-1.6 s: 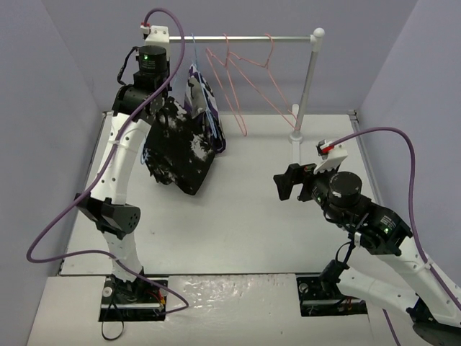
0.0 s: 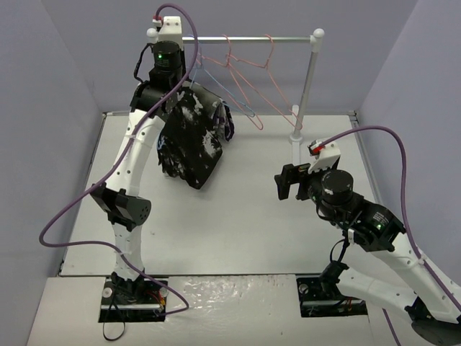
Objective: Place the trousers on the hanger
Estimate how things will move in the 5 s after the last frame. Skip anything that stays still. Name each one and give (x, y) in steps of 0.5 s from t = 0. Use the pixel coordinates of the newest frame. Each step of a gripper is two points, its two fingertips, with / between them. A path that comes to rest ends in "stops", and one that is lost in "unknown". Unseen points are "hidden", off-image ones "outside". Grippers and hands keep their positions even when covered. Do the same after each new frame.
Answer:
black and white patterned trousers: (189, 138) (196, 137) (216, 136) (210, 142) (194, 153) (186, 154) (185, 143) (183, 136) (182, 133) (185, 131) (186, 130)
blue wire hanger: (178, 99) (190, 101) (211, 103) (197, 109) (181, 120) (171, 123) (171, 108) (168, 97) (168, 93) (174, 88) (177, 86)
purple and grey camouflage trousers: (207, 114) (211, 116) (228, 114) (227, 118) (219, 120) (217, 120) (216, 119) (215, 118) (216, 118) (220, 118) (221, 116)
blue wire hanger: (211, 84) (214, 84) (230, 79) (228, 82) (224, 84) stops
pink wire hanger: (230, 82) (230, 82) (241, 78) (236, 80) (233, 81) stops
robot's left gripper: (173, 59)/(173, 59) (185, 59)/(185, 59) (218, 63)/(218, 63) (197, 70)/(197, 70) (181, 77)/(181, 77) (166, 81)/(166, 81) (167, 68)/(167, 68) (167, 58)/(167, 58) (156, 52)/(156, 52) (163, 49)/(163, 49) (168, 50)/(168, 50)
robot's right gripper: (276, 175)/(305, 169) (277, 176)/(306, 169) (277, 176)/(306, 169) (277, 175)/(306, 169) (278, 175)/(307, 169) (276, 177)/(305, 170) (279, 178)/(307, 172) (280, 182)/(308, 176) stops

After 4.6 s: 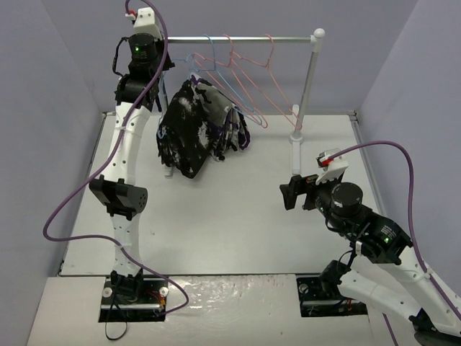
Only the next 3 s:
robot's left gripper: (165, 49)/(165, 49) (170, 53)/(170, 53) (156, 52)/(182, 52) (104, 82)/(140, 82) (73, 180)/(110, 175) (75, 206)/(110, 199) (79, 206)/(113, 199)
robot's right gripper: (280, 185)/(308, 178) (280, 185)/(307, 178) (280, 184)/(308, 178) (305, 168)/(337, 163) (333, 164)/(369, 164) (328, 168)/(362, 168) (326, 166)/(361, 167)

